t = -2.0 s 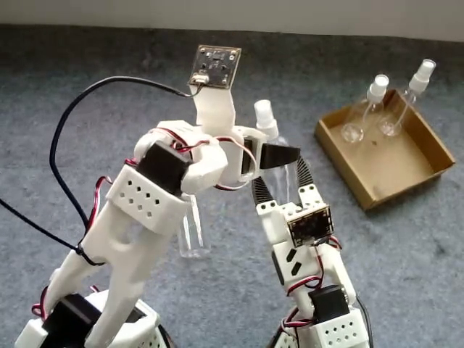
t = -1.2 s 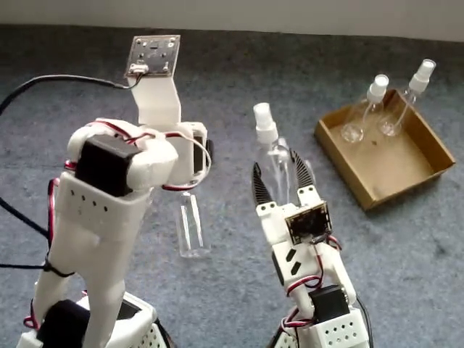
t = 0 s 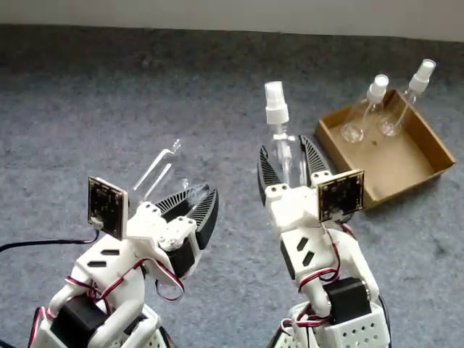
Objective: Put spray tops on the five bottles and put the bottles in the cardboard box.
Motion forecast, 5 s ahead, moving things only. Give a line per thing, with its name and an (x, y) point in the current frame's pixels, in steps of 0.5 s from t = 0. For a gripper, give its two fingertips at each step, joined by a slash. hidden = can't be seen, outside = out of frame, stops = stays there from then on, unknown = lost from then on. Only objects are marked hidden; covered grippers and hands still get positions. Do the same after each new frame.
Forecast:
clear bottle with white spray top: (283, 145) (287, 128) (272, 131) (258, 133) (243, 136) (246, 137) (249, 140) (253, 145) (290, 140) (370, 129) (411, 126)
left gripper: (207, 184)/(216, 189) (219, 173)/(228, 176) (225, 181)/(234, 185) (232, 188)/(240, 194) (238, 196)/(246, 202) (226, 186)/(236, 192) (213, 170)/(225, 175) (213, 165)/(220, 168) (210, 163)/(216, 164) stops
right gripper: (263, 146)/(300, 135) (267, 124)/(306, 116) (253, 130)/(291, 118) (238, 136)/(276, 121) (224, 141)/(262, 123) (226, 139)/(265, 123) (229, 141)/(270, 130) (233, 147)/(271, 137) (271, 137)/(311, 133) (348, 122)/(391, 127) (397, 112)/(433, 126)

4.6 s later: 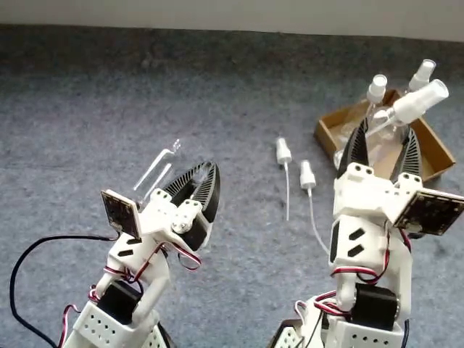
clear bottle with white spray top: (388, 127) (416, 126) (438, 125) (432, 127) (434, 127) (433, 128) (433, 130) (436, 137) (433, 135) (426, 130) (427, 132)
right gripper: (365, 118)/(408, 126) (404, 111)/(439, 126) (434, 106)/(463, 127) (429, 107)/(460, 128) (433, 106)/(462, 126) (430, 109)/(459, 127) (426, 113)/(457, 128) (425, 118)/(461, 134) (420, 119)/(457, 134) (405, 124)/(442, 139) (409, 119)/(447, 143)

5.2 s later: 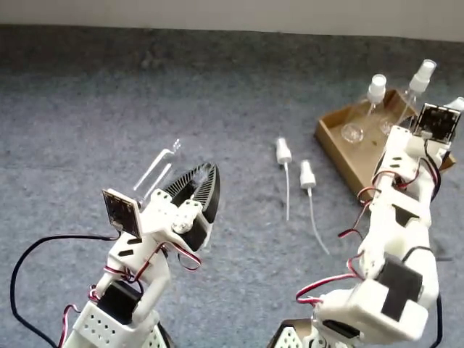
clear plastic bottle: (191, 221) (191, 221) (191, 221) (191, 221) (191, 221) (191, 221) (191, 221) (190, 222) (189, 224) (186, 226) (179, 228)
left gripper: (209, 163)/(215, 165) (187, 157)/(197, 161) (153, 172)/(165, 173) (118, 186)/(132, 185) (107, 197)/(119, 194) (100, 206)/(111, 203) (94, 216)/(103, 212) (97, 215)/(106, 211) (100, 214)/(108, 210) stops
right gripper: (413, 116)/(450, 145) (406, 128)/(450, 154) (342, 161)/(385, 168) (277, 193)/(321, 182) (240, 198)/(281, 186) (210, 197)/(247, 188) (179, 196)/(213, 190) (177, 203)/(210, 199) (174, 210)/(207, 207) (172, 208)/(203, 206) (190, 178)/(217, 174)

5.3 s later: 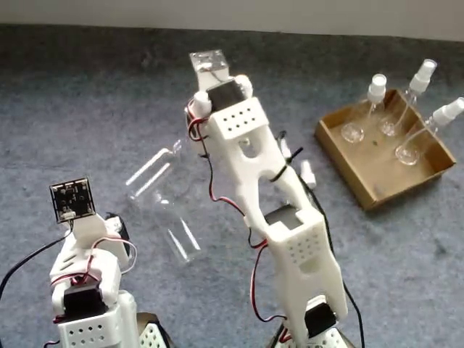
clear plastic bottle: (175, 228) (183, 224) (186, 222) (186, 222) (186, 222) (186, 222) (187, 222) (191, 222) (217, 208) (253, 202) (286, 207)
left gripper: (102, 216)/(111, 212) (102, 216)/(111, 212) (102, 216)/(111, 212) (103, 216)/(112, 212) (103, 216)/(112, 212) (96, 218)/(105, 214) (84, 220)/(92, 217) (81, 220)/(90, 217) (81, 220)/(90, 217) (83, 220)/(91, 216) (85, 218)/(94, 215)
right gripper: (204, 156)/(229, 150) (217, 148)/(246, 143) (205, 155)/(236, 148) (176, 171)/(208, 160) (167, 195)/(199, 179) (169, 213)/(200, 198) (173, 224)/(200, 210) (177, 227)/(202, 215) (203, 215)/(229, 203) (238, 210)/(266, 198) (269, 217)/(301, 203)

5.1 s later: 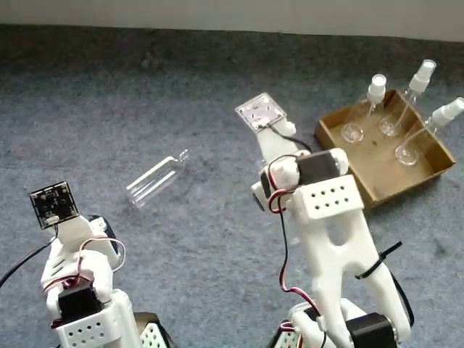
clear plastic bottle: (292, 208) hidden hidden hidden hidden hidden hidden hidden hidden (307, 196) (322, 201)
left gripper: (86, 218)/(94, 215) (86, 218)/(94, 215) (86, 218)/(95, 215) (86, 218)/(95, 215) (86, 218)/(95, 215) (86, 218)/(95, 215) (86, 218)/(95, 215) (87, 218)/(96, 215) (91, 217)/(99, 214) (98, 210)/(107, 207) (99, 194)/(108, 193)
right gripper: (276, 218)/(307, 204) (271, 233)/(299, 217) (266, 248)/(291, 231) (262, 263)/(283, 244) (261, 261)/(282, 241) (261, 260)/(281, 238) (260, 258)/(278, 235) (261, 246)/(283, 224) (272, 214)/(303, 196) (284, 190)/(321, 182) (297, 192)/(336, 190)

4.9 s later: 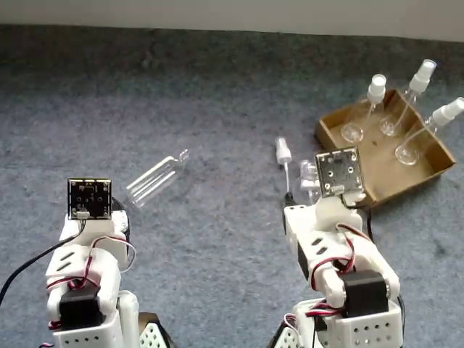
clear plastic bottle: (314, 199) (352, 207) (393, 216) (398, 221) (398, 221) (396, 223) (396, 223) (396, 223) (396, 223) (392, 221) (388, 219)
white spray top with tube: (286, 171) (286, 171) (286, 171) (286, 171) (286, 171) (286, 171) (286, 171) (276, 170) (274, 169) (267, 168) (259, 167)
left gripper: (103, 199)/(112, 197) (82, 175)/(92, 177) (156, 168)/(174, 172) (227, 157)/(244, 162) (259, 147)/(279, 153) (265, 148)/(286, 152) (270, 145)/(291, 149) (273, 150)/(289, 154) (273, 150)/(288, 154) (269, 146)/(284, 151) (264, 141)/(279, 147)
right gripper: (289, 193)/(327, 189) (332, 191)/(370, 195) (376, 203)/(410, 218) (381, 207)/(414, 224) (381, 208)/(414, 225) (379, 210)/(412, 227) (379, 210)/(412, 227) (379, 210)/(412, 227) (379, 210)/(412, 227) (376, 209)/(409, 225) (371, 207)/(405, 223)

